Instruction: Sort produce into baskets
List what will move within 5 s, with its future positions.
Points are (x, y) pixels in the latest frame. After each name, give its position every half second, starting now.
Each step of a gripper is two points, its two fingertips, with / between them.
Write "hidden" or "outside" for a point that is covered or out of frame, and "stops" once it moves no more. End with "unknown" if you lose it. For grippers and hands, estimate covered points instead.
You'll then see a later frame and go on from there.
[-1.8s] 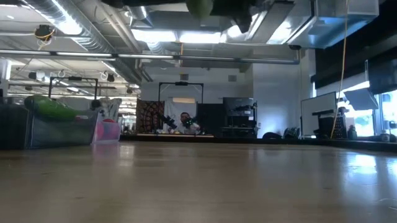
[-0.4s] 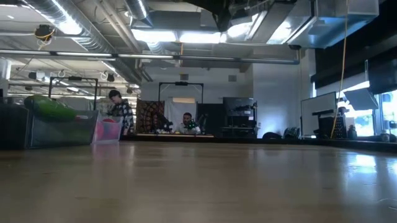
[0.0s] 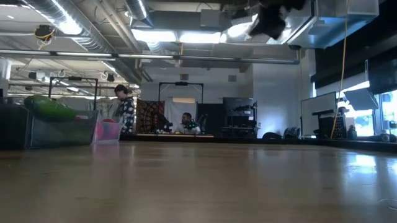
robot's left gripper: outside outside outside outside outside outside (84, 1)/outside (85, 2)/outside outside outside outside
robot's right gripper: (261, 4)/(250, 32) (302, 40)/(288, 59) (303, 40)/(288, 56) (301, 41)/(287, 56) (301, 40)/(287, 56) (374, 29)/(346, 60) outside outside outside outside (369, 63)/(366, 62)

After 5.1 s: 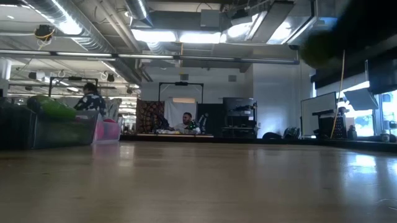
green pear-shaped fruit: (320, 50) (278, 37) (235, 25) (226, 23) (220, 18) (203, 19) (126, 16) (48, 14) hidden hidden hidden
robot's left gripper: outside outside outside (215, 17)/(229, 1) (216, 22)/(230, 8) (217, 20)/(225, 12) (196, 13)/(202, 4) (72, 17)/outside outside outside outside
robot's right gripper: (334, 51)/(332, 49) (266, 33)/(266, 32) (237, 25)/(238, 25) (237, 26)/(238, 26) (230, 19)/(231, 19) (227, 20)/(229, 20) (247, 18)/(249, 21) (285, 55)/(279, 56) stops

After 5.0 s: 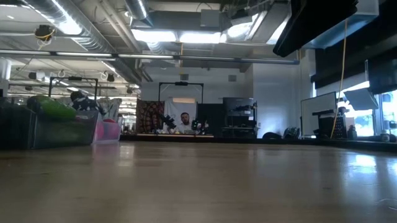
red round fruit: hidden hidden hidden hidden hidden hidden hidden hidden hidden (297, 72) (246, 42)
robot's left gripper: outside outside (64, 35)/outside (105, 27)/outside (108, 28)/outside (109, 27)/outside (109, 27)/outside (111, 24)/outside (121, 26)/(108, 4) (147, 19)/outside (170, 30)/(176, 4)
robot's right gripper: (282, 55)/(277, 55) (310, 55)/(297, 61) outside outside outside outside outside outside outside (298, 84)/(297, 83) (239, 48)/(241, 49)

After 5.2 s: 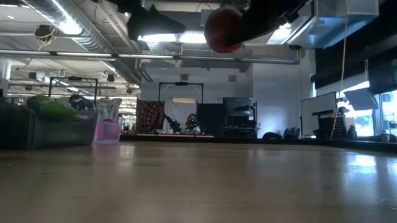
red round fruit: (225, 30) (219, 24) (213, 18) (191, 23) (147, 41) (120, 68) (109, 84) (97, 100) (91, 110) (88, 115) (87, 117)
robot's left gripper: (185, 28)/outside (205, 33)/(218, 1) (212, 29)/(222, 1) (196, 26)/(203, 1) (140, 44)/(150, 33) (113, 71)/(127, 72) (98, 93)/(111, 99) (88, 102)/(100, 110) (85, 102)/(100, 113) (95, 93)/(108, 101) (130, 72)/(132, 72)
robot's right gripper: (232, 44)/(235, 44) (225, 37)/(229, 38) (218, 26)/(222, 28) (245, 25)/(245, 33) (269, 67)/(271, 71) (268, 84)/(272, 87) stops

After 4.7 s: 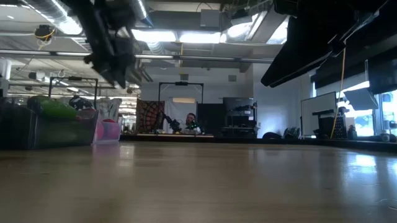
robot's left gripper: (112, 87)/(122, 90) (131, 70)/(132, 70) (141, 65)/(141, 64) (133, 41)/(133, 41) (121, 42)/(121, 42) (110, 37)/(110, 37) (99, 28)/(99, 28) (100, 45)/(100, 45) (100, 52)/(100, 52) stops
robot's right gripper: (267, 84)/(271, 87) (267, 84)/(270, 87) (270, 80)/(266, 81) (275, 64)/(274, 64) (300, 45)/(299, 46) (324, 39)/(322, 40) (318, 57)/(318, 58) (315, 57)/(315, 58) (317, 58)/(316, 59) stops

